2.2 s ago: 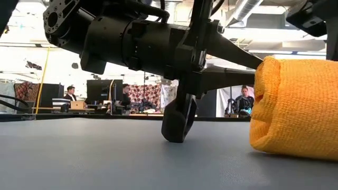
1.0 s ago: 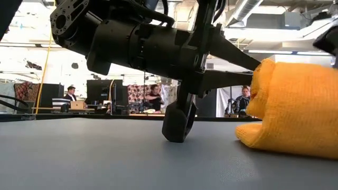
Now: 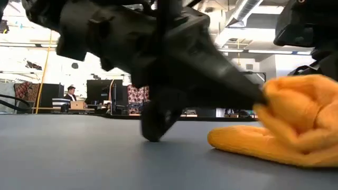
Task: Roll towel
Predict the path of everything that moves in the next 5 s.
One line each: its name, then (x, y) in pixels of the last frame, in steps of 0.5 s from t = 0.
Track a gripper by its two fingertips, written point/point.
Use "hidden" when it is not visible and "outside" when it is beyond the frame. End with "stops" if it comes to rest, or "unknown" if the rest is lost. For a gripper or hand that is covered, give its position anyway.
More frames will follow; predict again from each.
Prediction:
orange towel: (293, 125) (288, 119) (286, 120) (286, 122) (286, 125) (280, 134) (276, 141) (279, 139) (278, 141) (274, 147) (286, 153)
left gripper: (269, 98)/(267, 102) (190, 62)/(187, 64) (261, 46)/(253, 55) (263, 82)/(255, 90) (266, 97)/(258, 104) (260, 107)/(251, 115) (244, 124)/(233, 133) (235, 135)/(223, 146) (234, 138)/(220, 152) (235, 138)/(221, 153) (267, 147)/(256, 167)
right gripper: (329, 108)/(337, 111) (325, 108)/(336, 111) (322, 108)/(335, 111) (322, 108)/(335, 111) (321, 109)/(334, 112) (325, 104)/(336, 106) (318, 94)/(337, 98) (318, 86)/(337, 91) outside (316, 103)/(323, 105) outside

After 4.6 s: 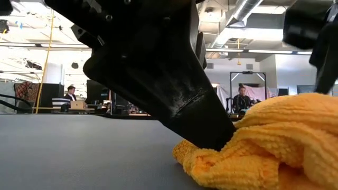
orange towel: (273, 148) (289, 154) (279, 122) (237, 108) (237, 108) (237, 109) (230, 130) (228, 131) (229, 128) (168, 102) (108, 76)
left gripper: (236, 138)/(222, 153) (275, 149)/(264, 170) (243, 121)/(234, 142) (174, 57)/(167, 60) (239, 71)/(215, 71) (320, 89)/(280, 87) (249, 134)/(232, 124) (236, 141)/(228, 132) (232, 139)/(226, 132) (170, 105)/(164, 97) (108, 70)/(102, 63)
right gripper: (316, 103)/(323, 105) outside (309, 102)/(325, 105) (301, 111)/(315, 114) (304, 114)/(317, 116) (305, 116)/(318, 118) (300, 125)/(315, 128) (259, 100)/(296, 108) outside outside outside

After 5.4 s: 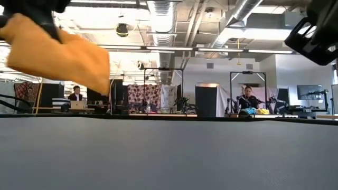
orange towel: (59, 55) (17, 82) (24, 101) (32, 113) (42, 114) (38, 110) (32, 111) (31, 112) stops
left gripper: (58, 42)/(52, 35) (1, 53)/(0, 46) outside outside (3, 127)/(0, 115) outside outside outside outside outside (27, 106)/(20, 99)
right gripper: outside outside outside outside outside (175, 1)/(177, 5) (168, 4)/(168, 12) (168, 10)/(167, 20) (168, 12)/(167, 22) (170, 9)/(169, 20) (171, 12)/(171, 22)

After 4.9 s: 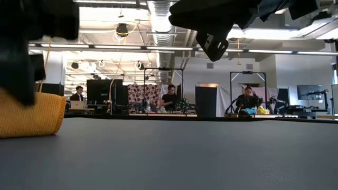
orange towel: (31, 113) (29, 114) (25, 114) (21, 113) (17, 112) (13, 112) stops
left gripper: (29, 106)/(21, 98) (21, 110)/(18, 103) (14, 115)/(13, 106) (7, 120)/(7, 110) (1, 126)/(2, 114) outside outside (148, 11)/(145, 15) (124, 13)/(121, 17) (88, 12)/(86, 15) (72, 17)/(71, 19)
right gripper: (170, 9)/(170, 20) (177, 21)/(176, 31) (179, 20)/(178, 30) (180, 16)/(178, 26) (181, 12)/(179, 22) (180, 13)/(178, 23) (172, 11)/(172, 19) (154, 3)/(155, 7) (163, 5)/(164, 7) (187, 16)/(187, 19) (207, 34)/(207, 37)

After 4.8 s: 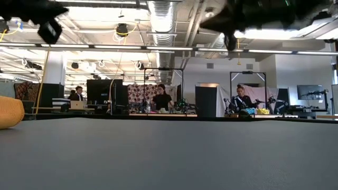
left gripper: (69, 9)/(67, 11) (78, 28)/(77, 31) (83, 43)/(81, 46) (85, 44)/(84, 47) (83, 43)/(82, 46) (81, 43)/(80, 47) (79, 44)/(78, 47) stops
right gripper: (201, 24)/(200, 26) (216, 49)/(216, 52) (231, 58)/(231, 61) (233, 65)/(233, 68) (233, 70)/(233, 73) (235, 79)/(235, 82) (245, 76)/(245, 79) (253, 75)/(253, 78) (258, 75)/(258, 78) stops

